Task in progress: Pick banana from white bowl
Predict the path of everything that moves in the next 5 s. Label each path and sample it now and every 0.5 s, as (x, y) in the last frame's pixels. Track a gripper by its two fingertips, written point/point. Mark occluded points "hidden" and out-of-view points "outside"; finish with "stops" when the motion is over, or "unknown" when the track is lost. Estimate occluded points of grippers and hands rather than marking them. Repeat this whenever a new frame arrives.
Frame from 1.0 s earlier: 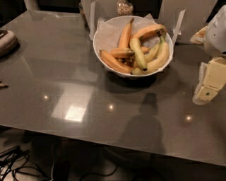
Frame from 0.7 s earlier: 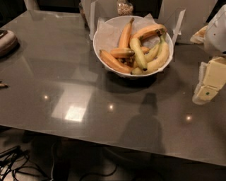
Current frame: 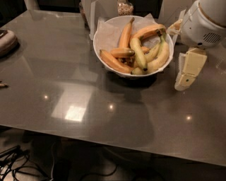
robot gripper: (168, 31)/(178, 88) (157, 23)/(171, 83) (154, 20)/(169, 81) (147, 18)/(167, 79) (141, 16)/(163, 75) (135, 13)/(160, 71) (132, 15)/(157, 64) (131, 19)/(154, 55) (130, 23)/(150, 47) (129, 25)/(150, 48) (128, 29)/(148, 50)

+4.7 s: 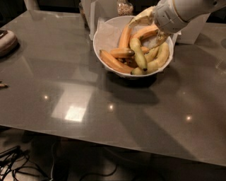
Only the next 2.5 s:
robot gripper: (129, 26)/(149, 49) (128, 31)/(147, 51) (128, 35)/(145, 52) (128, 39)/(144, 53) (127, 43)/(142, 53) (130, 41)/(145, 50)

